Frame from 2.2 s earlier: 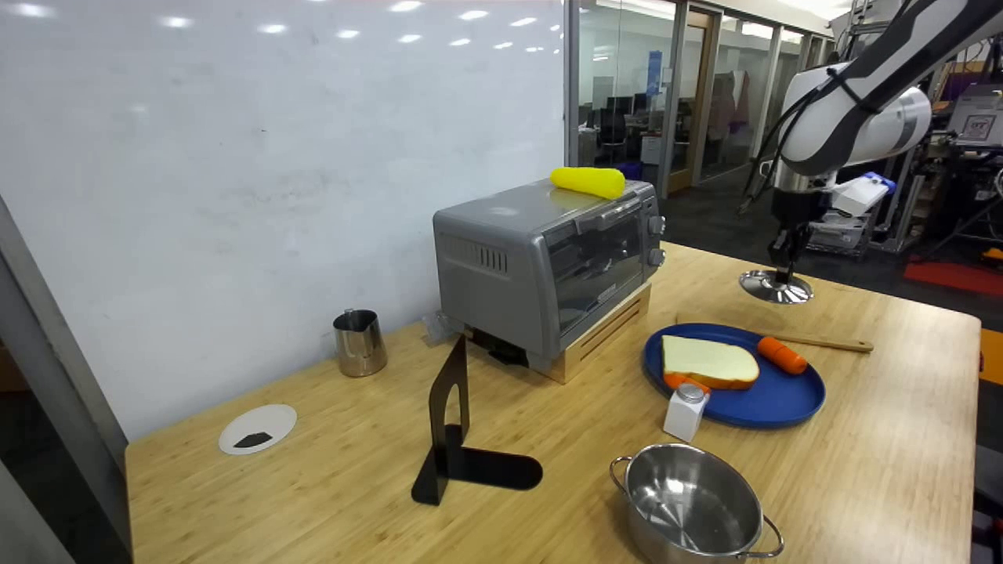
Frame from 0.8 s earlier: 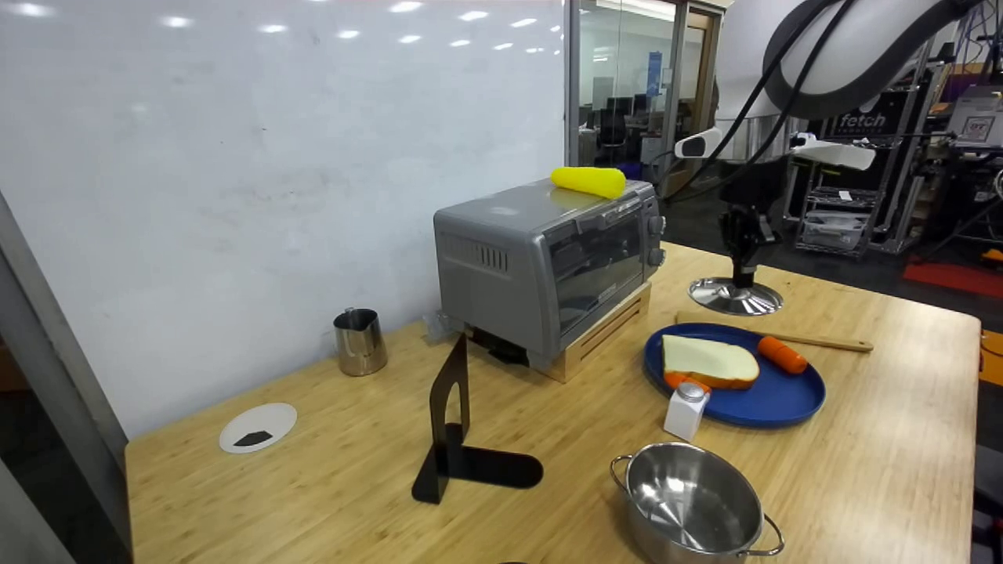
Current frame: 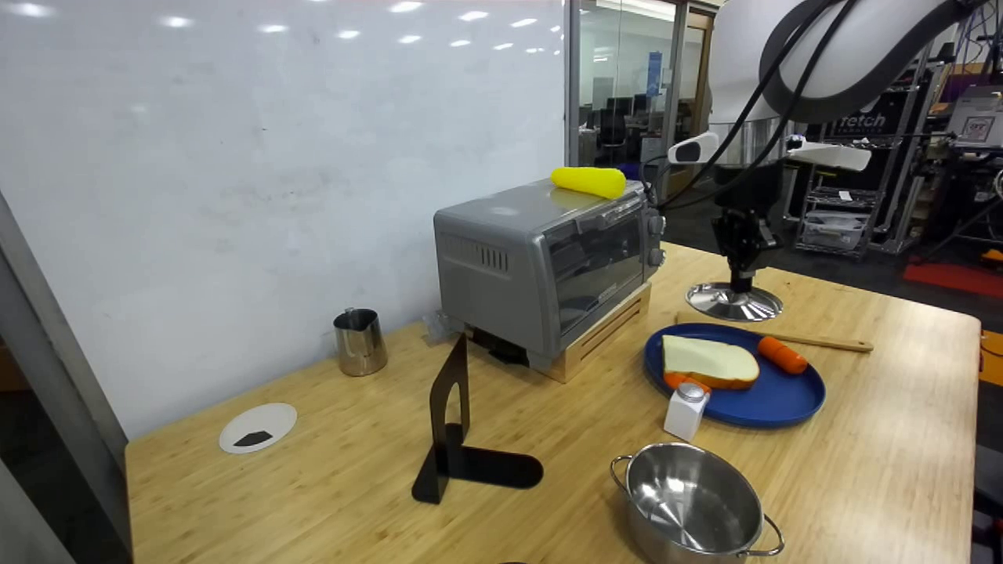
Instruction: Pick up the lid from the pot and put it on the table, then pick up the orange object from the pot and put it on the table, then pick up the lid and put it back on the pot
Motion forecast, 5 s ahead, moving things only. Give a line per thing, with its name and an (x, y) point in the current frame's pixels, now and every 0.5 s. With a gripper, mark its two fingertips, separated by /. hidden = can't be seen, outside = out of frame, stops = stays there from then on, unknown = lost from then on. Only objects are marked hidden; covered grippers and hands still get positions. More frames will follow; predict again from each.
round steel pot lid: (735, 301) (735, 301) (735, 301) (729, 311) (711, 340) (692, 369) (696, 414) (700, 449) (702, 455) (703, 459) (704, 465)
gripper: (739, 290)/(740, 290) (739, 290)/(740, 290) (739, 290)/(740, 290) (738, 290)/(740, 290) (710, 311)/(712, 312) (692, 350)/(694, 351) (694, 393)/(696, 394) (697, 424)/(700, 425) (699, 433)/(702, 434) stops

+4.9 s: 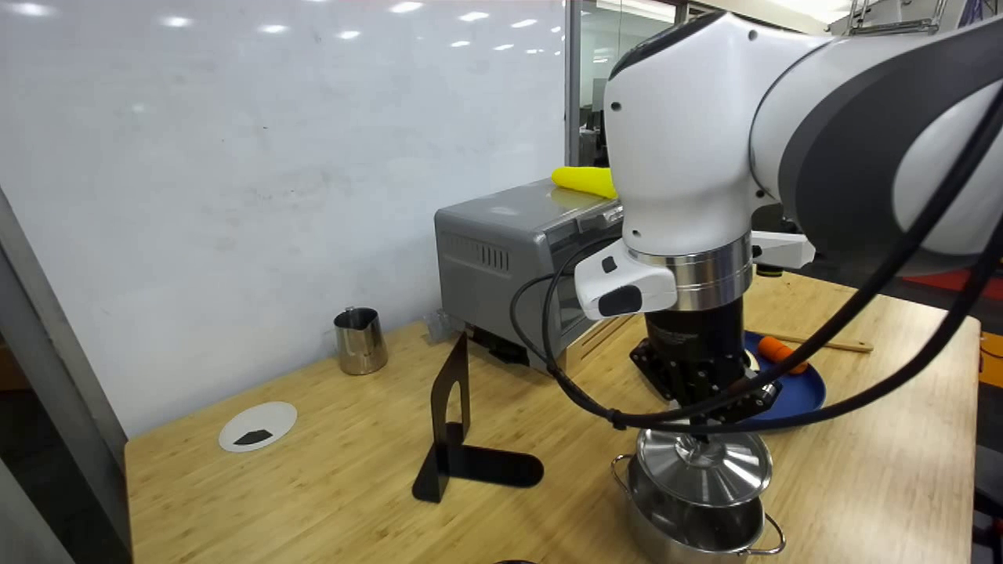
round steel pot lid: (704, 462) (705, 487) (704, 497) (705, 487) (703, 484) (701, 487) (698, 492) stops
gripper: (699, 433)/(702, 435) (704, 448)/(706, 449) (701, 473)/(704, 475) (705, 458)/(708, 459) (704, 455)/(707, 457) (703, 463)/(705, 464) (699, 473)/(702, 474) (694, 472)/(701, 476) (666, 449)/(721, 482) (671, 331)/(752, 378) (714, 228)/(761, 263)

